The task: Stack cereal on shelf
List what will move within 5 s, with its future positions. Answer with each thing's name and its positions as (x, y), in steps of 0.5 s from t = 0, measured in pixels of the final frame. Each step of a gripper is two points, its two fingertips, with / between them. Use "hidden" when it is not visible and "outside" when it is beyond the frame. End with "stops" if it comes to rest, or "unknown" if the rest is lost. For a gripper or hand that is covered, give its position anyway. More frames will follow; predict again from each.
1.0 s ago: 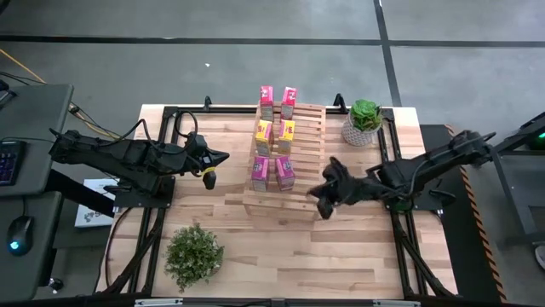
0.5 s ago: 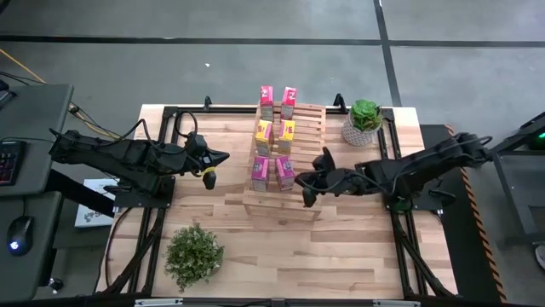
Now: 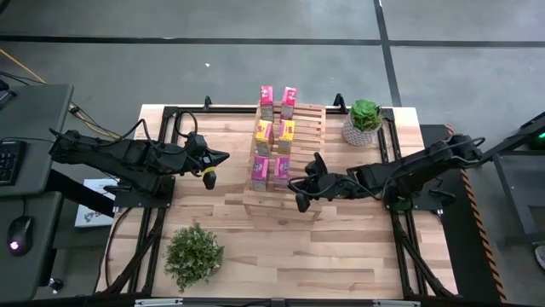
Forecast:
robot's left gripper: (229, 155)/(229, 155) (214, 147)/(214, 147) (217, 158)/(217, 158) (209, 157)/(209, 157) (213, 166)/(213, 166) (215, 170)/(215, 170) stops
robot's right gripper: (288, 186)/(288, 186) (305, 174)/(305, 174) (308, 169)/(308, 169) (308, 169)/(308, 169) (309, 171)/(309, 171) (327, 181)/(327, 181) (346, 179)/(346, 179) stops

